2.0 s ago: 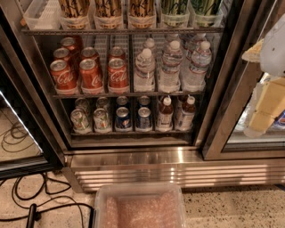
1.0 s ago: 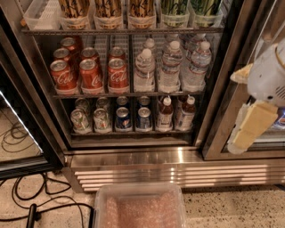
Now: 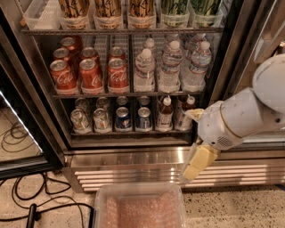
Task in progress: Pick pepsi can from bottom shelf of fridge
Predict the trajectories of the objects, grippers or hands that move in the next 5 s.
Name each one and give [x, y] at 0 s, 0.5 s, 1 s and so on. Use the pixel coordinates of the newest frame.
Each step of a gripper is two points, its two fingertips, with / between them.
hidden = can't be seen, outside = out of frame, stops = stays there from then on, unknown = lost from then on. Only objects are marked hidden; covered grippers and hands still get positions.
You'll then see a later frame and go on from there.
robot gripper: [183, 180]/[186, 113] [171, 189]/[181, 126] [151, 194]/[165, 138] [147, 187]/[163, 135] [143, 180]/[161, 132] [128, 182]/[151, 136] [108, 181]/[134, 138] [98, 179]/[131, 144] [95, 175]/[134, 147] [105, 160]/[147, 139] [109, 154]/[152, 136]

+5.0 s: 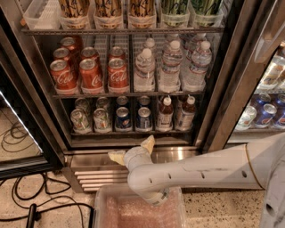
robot gripper: [109, 154]/[152, 136] [109, 152]/[152, 135] [111, 147]/[150, 131] [110, 144]/[143, 129] [108, 142]/[137, 127] [107, 140]/[133, 125] [106, 140]/[134, 124] [108, 136]/[131, 124] [108, 134]/[131, 122] [109, 132]/[131, 120] [110, 129]/[132, 118]

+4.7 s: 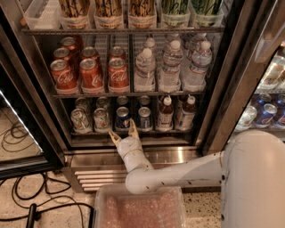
robot gripper: [110, 131]/[131, 119] [110, 127]/[132, 117] [111, 123]/[133, 115] [113, 120]/[133, 114] [114, 119]/[133, 114] [113, 120]/[132, 114] [113, 120]/[131, 113] [113, 118]/[131, 112] [113, 117]/[132, 112] [113, 117]/[132, 112] [114, 119]/[134, 113]

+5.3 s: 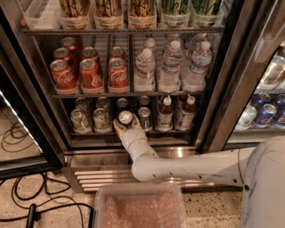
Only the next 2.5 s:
blue pepsi can: [126, 120] [125, 122] [122, 124] [121, 126] [123, 135] [125, 142]
blue pepsi can: [123, 109] [124, 112] [124, 118] stops
blue pepsi can: [123, 99] [124, 101] [125, 106] stops
robot gripper: [114, 120]/[134, 114] [114, 122]/[134, 116] [110, 126]/[130, 118] [110, 129]/[130, 120] [112, 139]/[132, 129] [114, 146]/[134, 135]

